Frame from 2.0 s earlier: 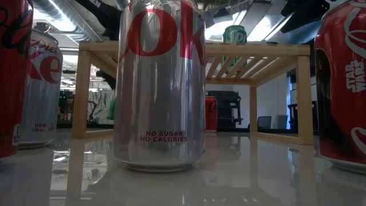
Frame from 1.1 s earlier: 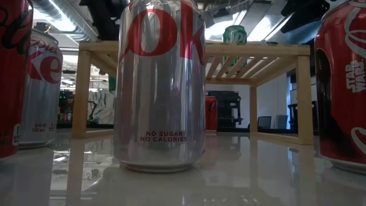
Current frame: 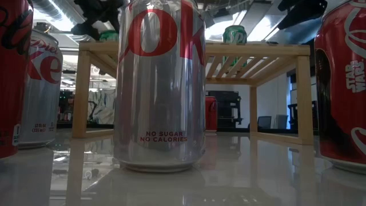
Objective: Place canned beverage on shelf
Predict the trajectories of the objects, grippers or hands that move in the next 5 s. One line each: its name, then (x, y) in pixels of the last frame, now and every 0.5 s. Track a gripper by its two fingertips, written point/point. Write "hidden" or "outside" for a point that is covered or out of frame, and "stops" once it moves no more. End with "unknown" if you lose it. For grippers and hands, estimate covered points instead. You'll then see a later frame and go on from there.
green Sprite can: (113, 52) (117, 37) hidden hidden hidden (194, 24) (196, 23) (198, 20) (201, 18) (204, 13) (207, 8)
left gripper: (98, 39)/(123, 34) (103, 30)/(128, 23) (125, 23)/(151, 17) (146, 17)/(171, 11) (159, 18)/(182, 10) (172, 20)/(193, 9) (178, 19)/(198, 7) (179, 17)/(199, 4) (180, 15)/(200, 1) (182, 11)/(201, 0) (185, 7)/(203, 0)
right gripper: (278, 27)/(278, 8) (278, 27)/(278, 8) (277, 27)/(278, 7) (277, 26)/(277, 6) (277, 26)/(278, 6) (276, 26)/(278, 6) (263, 23)/(265, 5) (241, 20)/(244, 3) (219, 16)/(222, 0) (222, 16)/(214, 0) (231, 18)/(210, 0)

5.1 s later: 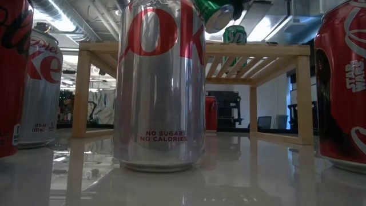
green Sprite can: (208, 7) (208, 5) (209, 3) (214, 1) hidden hidden (272, 0) (272, 1) (271, 5) (261, 11) (254, 14)
left gripper: (186, 6)/(203, 0) (186, 4)/(203, 0) (186, 3)/(203, 0) outside outside outside (117, 8)/(143, 0) outside outside outside outside
right gripper: (233, 19)/(209, 0) (234, 18)/(207, 0) (235, 16)/(206, 0) (241, 13)/(210, 0) outside outside (291, 21)/(265, 2) (288, 25)/(264, 6) (290, 20)/(265, 7) (270, 14)/(256, 12) (257, 12)/(252, 16)

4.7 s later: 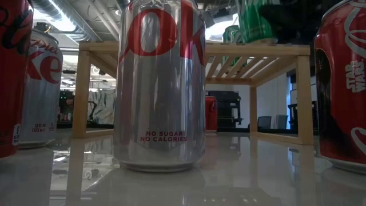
left gripper: outside outside (225, 23)/(210, 17) (228, 21)/(229, 11) (228, 21)/(229, 11) (229, 19)/(229, 10) (229, 19)/(229, 10) (228, 23)/(228, 12) (222, 21)/(207, 14) outside outside
right gripper: (259, 10)/(252, 14) (256, 14)/(252, 18) (254, 15)/(252, 20) (254, 16)/(252, 20) (255, 17)/(253, 21) (259, 15)/(263, 31) (255, 19)/(257, 29) (270, 15)/(261, 29) (281, 12)/(266, 28) (286, 8)/(269, 25) (288, 8)/(271, 25)

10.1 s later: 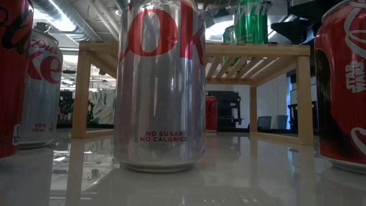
left gripper: outside outside outside outside outside outside outside outside outside (0, 11)/(27, 11) (0, 25)/(25, 27)

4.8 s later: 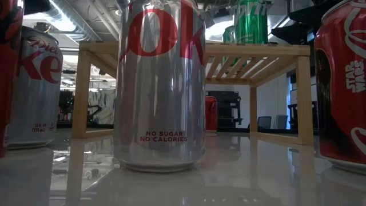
red Coke Zero can: (0, 73) (0, 72) (2, 73) (6, 70) (9, 57) hidden hidden (193, 5) (195, 12) (198, 18) (195, 18)
left gripper: (0, 13)/(27, 13) (0, 42)/(20, 49) (0, 47)/(27, 52) (0, 32)/(44, 33) (0, 17)/(50, 20) outside outside (175, 5)/(198, 0) (177, 10)/(201, 2) (178, 14)/(203, 3) (178, 14)/(208, 7)

